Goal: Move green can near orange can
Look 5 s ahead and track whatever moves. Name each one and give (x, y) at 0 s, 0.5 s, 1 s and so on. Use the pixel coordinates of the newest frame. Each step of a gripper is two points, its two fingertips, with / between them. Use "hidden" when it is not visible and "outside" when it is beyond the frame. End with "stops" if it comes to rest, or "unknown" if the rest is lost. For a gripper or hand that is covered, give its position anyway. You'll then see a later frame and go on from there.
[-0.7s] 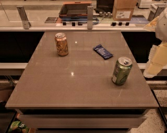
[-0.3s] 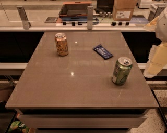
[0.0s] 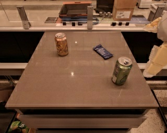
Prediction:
green soda can: (122, 71) (122, 71) (122, 71) (122, 71) (122, 71) (122, 71) (122, 71) (122, 71) (122, 70) (120, 69) (118, 67)
robot gripper: (145, 75)/(144, 29) (143, 77)/(143, 33) (140, 80)/(140, 39) (136, 84)/(136, 45) (132, 86)/(130, 50) (129, 86)/(128, 52) (126, 85)/(125, 53) (123, 82)/(123, 55) (118, 75)/(122, 60) (116, 74)/(120, 59) (114, 71)/(117, 57)

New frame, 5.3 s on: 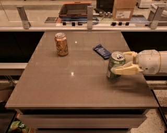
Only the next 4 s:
green soda can: (116, 65) (103, 59) (90, 53) (82, 50) (78, 48) (76, 48) (75, 48) stops
robot gripper: (112, 70)/(116, 56) (98, 63)/(103, 50) (84, 56)/(90, 45) (75, 52)/(81, 41) (72, 50)/(77, 40) (70, 50)/(76, 40) (69, 50)/(74, 41) stops

